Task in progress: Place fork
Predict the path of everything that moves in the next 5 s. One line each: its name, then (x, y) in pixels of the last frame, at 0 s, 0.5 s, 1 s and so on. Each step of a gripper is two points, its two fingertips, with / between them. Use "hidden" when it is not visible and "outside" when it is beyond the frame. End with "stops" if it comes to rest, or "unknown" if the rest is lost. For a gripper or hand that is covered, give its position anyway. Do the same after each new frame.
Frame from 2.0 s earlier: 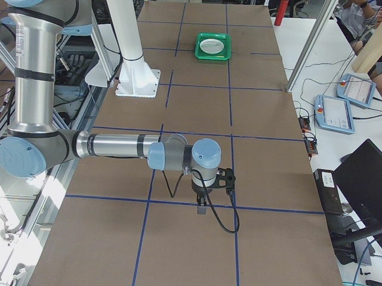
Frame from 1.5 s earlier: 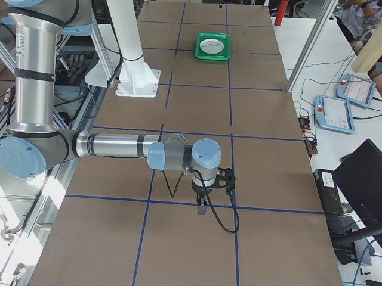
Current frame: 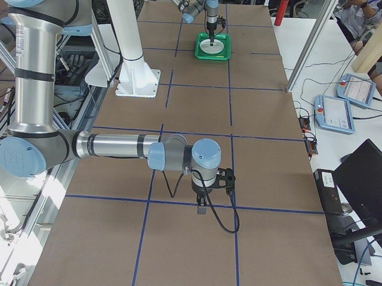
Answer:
pale plastic fork: (211, 45) (211, 45) (211, 45) (210, 45) (210, 42) (209, 40) (209, 38) (210, 35) stops
robot's left gripper: (209, 42)/(210, 48) (209, 44)/(210, 50) (209, 45)/(210, 50) (209, 46)/(209, 50) (209, 47)/(209, 48) (208, 43)/(208, 44) (208, 39)/(208, 40) (209, 34)/(209, 35) (210, 36)/(210, 37) stops

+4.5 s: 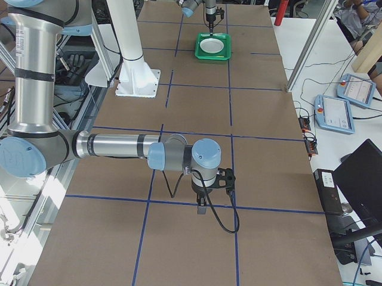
robot's left gripper: (210, 37)/(210, 38) (210, 38)/(210, 39) (211, 39)/(211, 40) (211, 40)/(211, 41) (210, 40)/(210, 41) (210, 40)/(210, 41) (210, 37)/(210, 42) (211, 32)/(210, 37) (220, 12)/(217, 17) outside/(218, 1) outside

